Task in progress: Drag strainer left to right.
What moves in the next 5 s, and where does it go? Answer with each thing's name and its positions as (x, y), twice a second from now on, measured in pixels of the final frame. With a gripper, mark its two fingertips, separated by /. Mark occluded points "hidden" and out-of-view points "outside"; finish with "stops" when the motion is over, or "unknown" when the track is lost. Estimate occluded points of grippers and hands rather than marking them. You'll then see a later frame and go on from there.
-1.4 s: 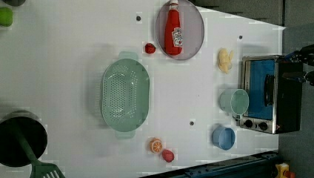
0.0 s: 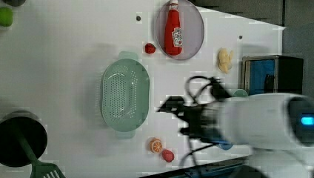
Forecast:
green oval strainer: (126, 95) (126, 95) (126, 95) (130, 97) (140, 98) (156, 101) (172, 96) (191, 94) (207, 93) (213, 93) (213, 93)
black robot gripper: (157, 111)/(180, 131) (133, 100)/(146, 126) (126, 83)/(131, 109) (136, 85)/(139, 108) (143, 89)/(146, 112) (159, 89)/(161, 111) (176, 85)/(176, 106) (192, 83)/(193, 103) (207, 83)/(208, 102) (212, 84)/(214, 104) (219, 81)/(225, 101)

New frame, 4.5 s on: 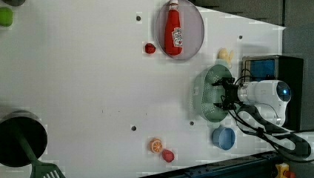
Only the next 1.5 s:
black robot gripper: (212, 85)/(213, 104) (218, 81)/(223, 101) (251, 77)/(259, 102) (267, 93)/(280, 117)

